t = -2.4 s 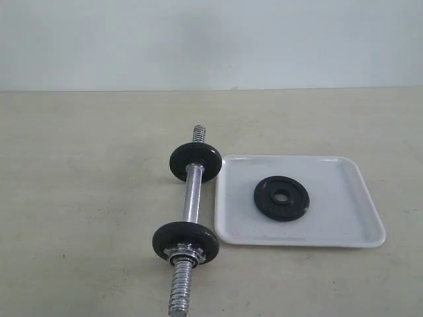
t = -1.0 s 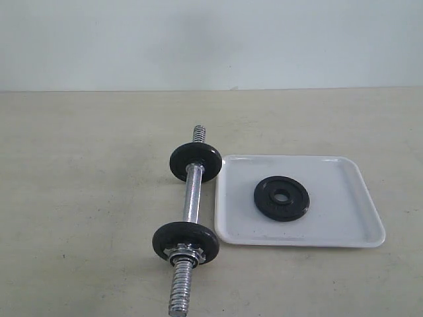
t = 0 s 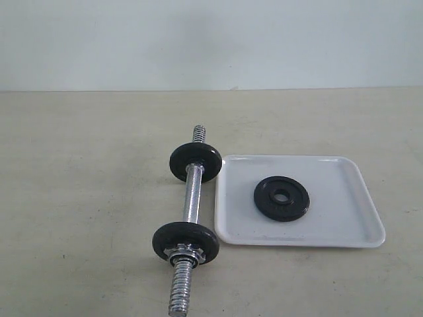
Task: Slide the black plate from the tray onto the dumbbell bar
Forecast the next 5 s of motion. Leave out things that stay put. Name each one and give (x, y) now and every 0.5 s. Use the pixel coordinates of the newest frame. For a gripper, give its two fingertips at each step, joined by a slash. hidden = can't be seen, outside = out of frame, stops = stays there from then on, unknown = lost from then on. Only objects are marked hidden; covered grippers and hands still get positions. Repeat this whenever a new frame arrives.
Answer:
robot's left gripper: outside outside outside outside outside outside outside outside (168, 139)/(196, 127) (190, 148)/(213, 138) (172, 131)/(202, 132)

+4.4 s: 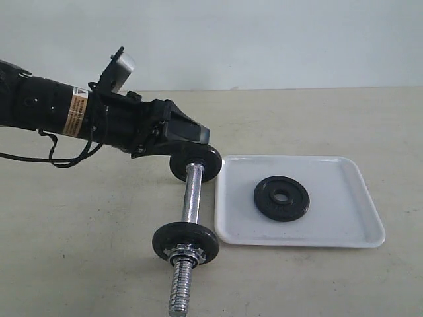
chrome dumbbell with black plates: (190, 205) (190, 205) (190, 205) (190, 205) (190, 205) (190, 205) (186, 204) (178, 203) (169, 202) (157, 200) (151, 194)
robot's left gripper: (187, 150)/(210, 140) (173, 137)/(201, 134) (168, 173)/(203, 178) (177, 182)/(215, 184) (184, 177)/(222, 179) (182, 191)/(219, 194) (175, 189)/(210, 193) (171, 184)/(203, 190) (171, 182)/(200, 188) (177, 180)/(190, 184) (173, 180)/(185, 184)

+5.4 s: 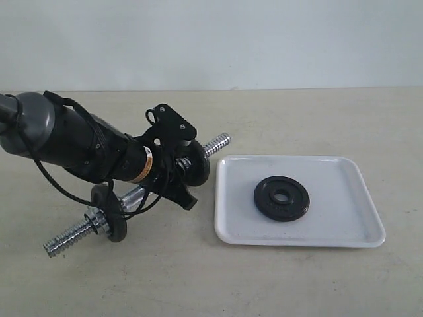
chrome dumbbell with black plates: (147, 190) (149, 195) (160, 178) (144, 194) (148, 185) (149, 184) (149, 185) (146, 182) (143, 179) (135, 175) (125, 170)
robot's left gripper: (177, 179)/(186, 188) (184, 179)/(192, 189) (194, 160)/(200, 173) (180, 181)/(185, 194) (185, 166)/(190, 180) (185, 165)/(190, 180) (187, 167)/(192, 182) (179, 160)/(185, 174) (178, 160)/(184, 174) (173, 155)/(178, 169) (159, 149)/(165, 162)
robot's right gripper: outside outside outside outside (381, 124)/outside (306, 152)/(371, 149) (234, 162)/(298, 154) (260, 86)/(329, 62) outside (390, 122)/outside (293, 154)/(353, 126)

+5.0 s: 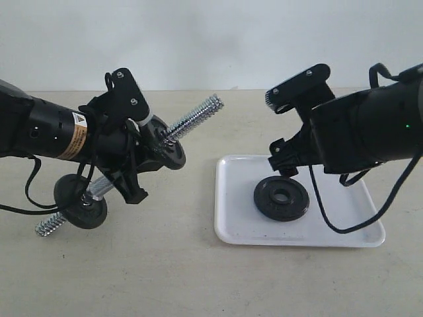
robot's right gripper: (289, 157)/(348, 128) (249, 205)/(310, 190) (234, 131)/(302, 115) outside (135, 46)/(210, 90) (163, 147)/(222, 74) (234, 28)/(317, 10) (122, 35)/(175, 141) outside/(62, 215) (288, 7)/outside (355, 93)/outside

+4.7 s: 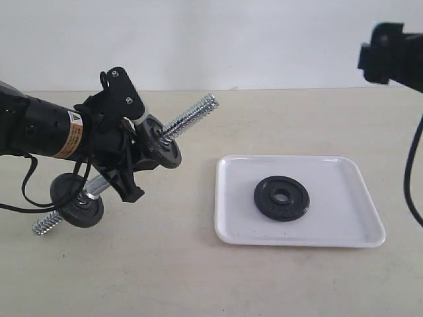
robot's right gripper: (397, 39)/outside (265, 95)/(348, 90) (179, 92)/(259, 97) (207, 26)/outside (196, 30)/outside outside (186, 57)/(262, 20) (233, 15)/(302, 37) (228, 67)/(296, 65) (235, 136)/(302, 126) (261, 134)/(326, 109)

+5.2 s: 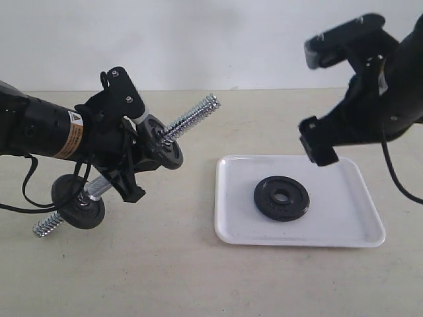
robot's right gripper: (312, 157)/(380, 127) (262, 222)/(320, 203) (246, 195)/(300, 178) (246, 195)/(299, 186) (252, 205)/(306, 198) (254, 203)/(309, 202) (257, 201)/(313, 200) (264, 208)/(322, 205) (253, 195)/(312, 202) (249, 188)/(307, 198) (246, 180)/(303, 192)

